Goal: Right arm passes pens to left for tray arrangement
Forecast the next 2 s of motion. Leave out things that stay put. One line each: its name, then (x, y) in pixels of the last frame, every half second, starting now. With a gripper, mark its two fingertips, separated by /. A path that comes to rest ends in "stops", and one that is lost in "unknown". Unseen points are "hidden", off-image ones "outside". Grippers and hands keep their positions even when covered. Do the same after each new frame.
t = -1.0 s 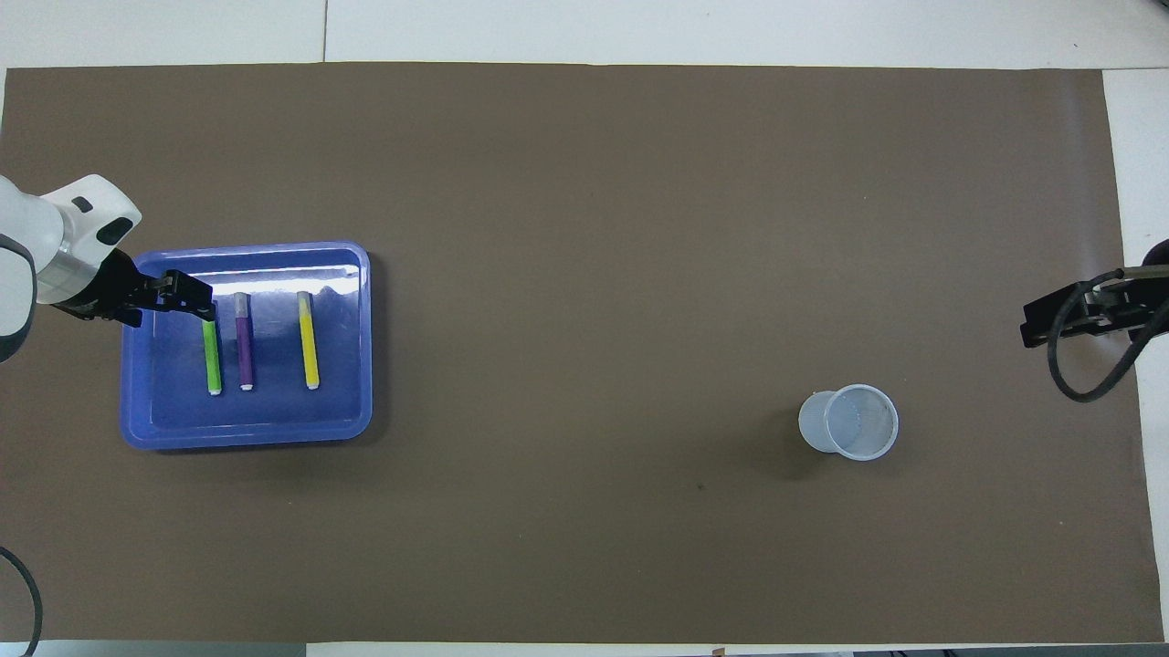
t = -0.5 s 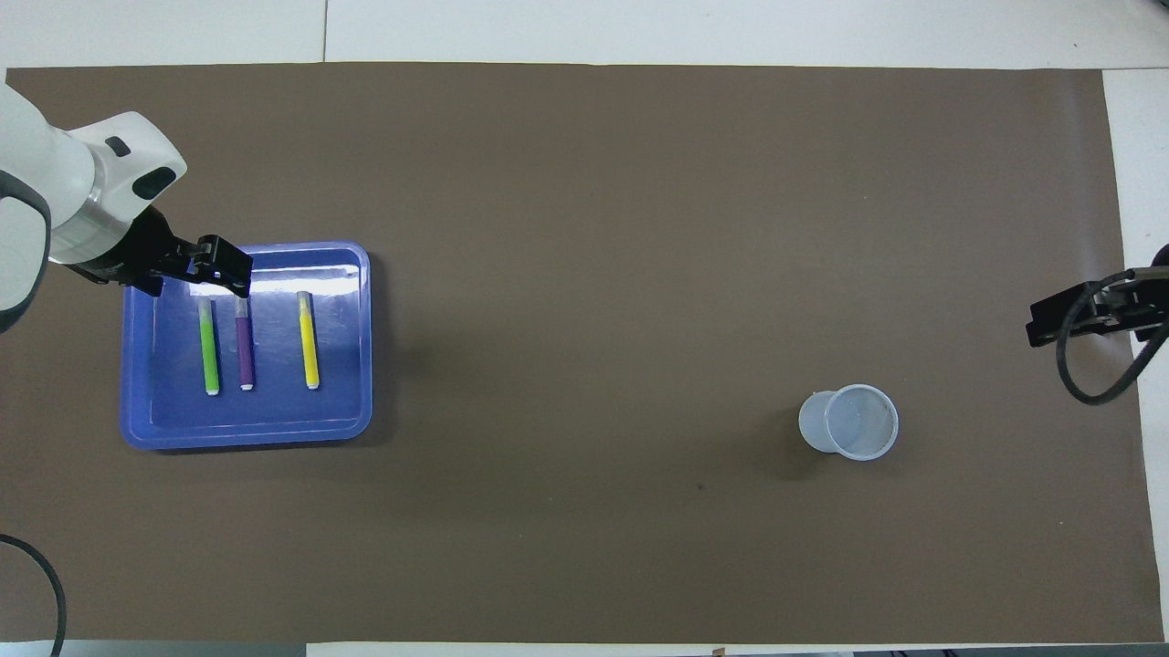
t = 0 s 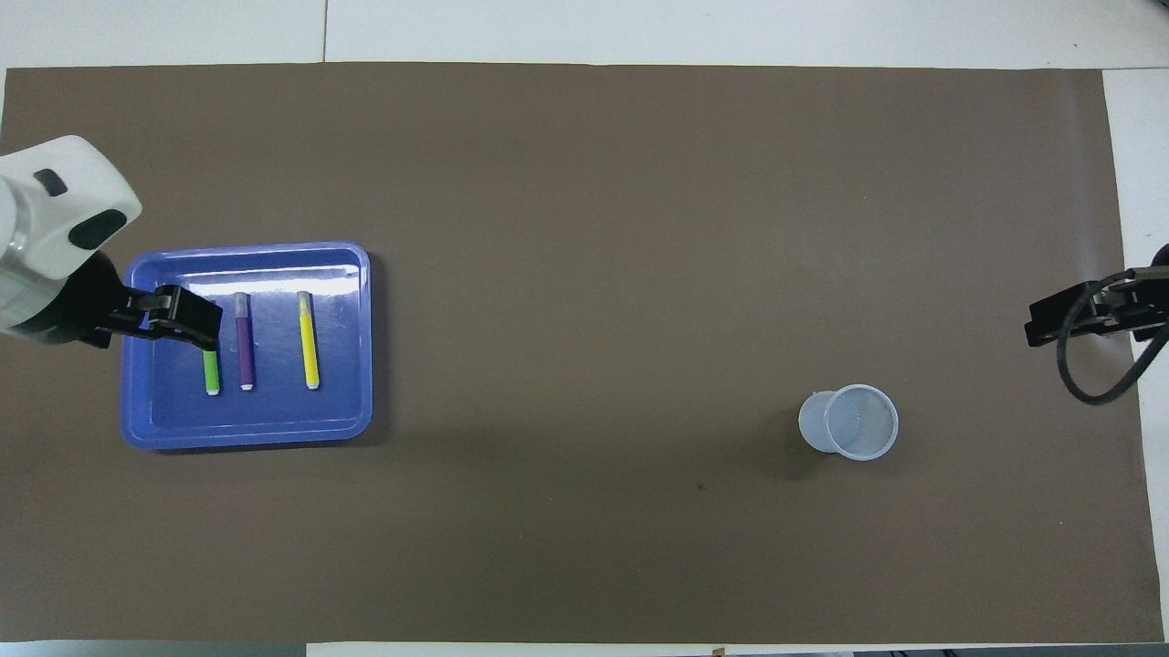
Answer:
robot's left gripper: (189, 352)/(85, 353) (211, 328)/(108, 325) (192, 309)/(87, 308) (176, 307)/(71, 308) (165, 306)/(60, 309)

